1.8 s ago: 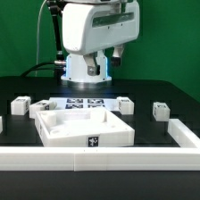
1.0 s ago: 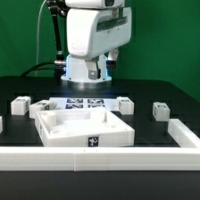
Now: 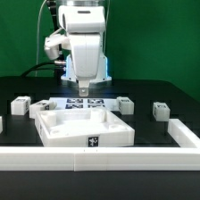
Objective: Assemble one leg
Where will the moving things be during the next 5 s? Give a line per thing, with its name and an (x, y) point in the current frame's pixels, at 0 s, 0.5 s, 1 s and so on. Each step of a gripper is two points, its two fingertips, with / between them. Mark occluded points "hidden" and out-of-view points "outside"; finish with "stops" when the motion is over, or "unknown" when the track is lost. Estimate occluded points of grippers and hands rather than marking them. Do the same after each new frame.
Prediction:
white square tabletop: (84, 127) (84, 127) (84, 127) (87, 128) (90, 129) (93, 130) (125, 133) (140, 135) stops
gripper: (83, 94)/(79, 84) (78, 107)/(71, 97) (74, 122)/(69, 109) (72, 117)/(71, 112) (71, 115)/(71, 114) (86, 116)/(85, 115) (119, 120)/(118, 118) (130, 121)/(129, 120) (131, 124)/(127, 116) (132, 127)/(126, 114) (132, 107)/(128, 97)

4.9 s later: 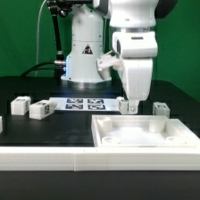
gripper: (132, 112)/(127, 101) (131, 103)/(133, 93) (133, 104)/(149, 97) (143, 109)/(167, 104) (145, 108)/(174, 105) (149, 107)/(178, 106) (149, 106)/(178, 105) (151, 105)/(179, 104) (150, 109)/(177, 108) (152, 113)/(179, 112) (160, 113)/(172, 112)

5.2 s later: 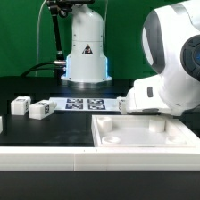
white table leg with tags: hidden (167, 88) (167, 85) (167, 83) (168, 82) (166, 80) (164, 88) (172, 98) (177, 114) (176, 121) (180, 123)
gripper: (160, 113)/(172, 112) (161, 91)/(174, 90) (164, 84)/(177, 83) (162, 72)/(176, 70) (162, 76)/(177, 74) (158, 68)/(174, 66) (153, 81)/(169, 79) (164, 86)/(181, 83) (168, 102)/(185, 99) (167, 110)/(184, 107) (170, 112)/(186, 110)

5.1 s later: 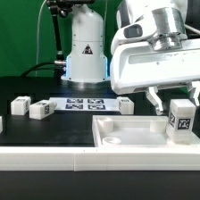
gripper: (168, 113)/(188, 110) (160, 114)/(196, 109) (163, 105)/outside (163, 108)/(198, 100) (164, 107)/outside (168, 109)/outside (169, 113)/outside (174, 112)/(192, 110) (172, 112)/(191, 111) (177, 111)/(195, 113) (171, 111)/(198, 113)

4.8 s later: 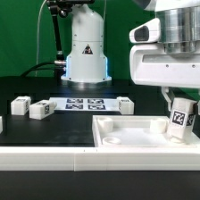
gripper: (178, 111)/(195, 113) (166, 112)/outside (165, 115)/outside (169, 116)/(196, 108) (172, 114)/(189, 109) (174, 113)/(187, 110) (170, 113)/(188, 112) (170, 112)/(187, 114) (172, 111)/(187, 114) (160, 111)/(198, 115) (163, 112)/outside

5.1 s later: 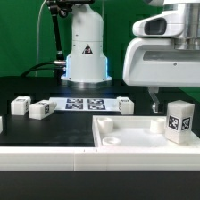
gripper: (163, 112)/outside (163, 114)/(196, 111) (165, 115)/(190, 111) (171, 114)/(185, 112) (172, 114)/(190, 115) (171, 114)/(188, 116) (172, 113)/(187, 116) (166, 112)/(196, 118) (162, 113)/outside (163, 114)/outside (164, 115)/(198, 112)

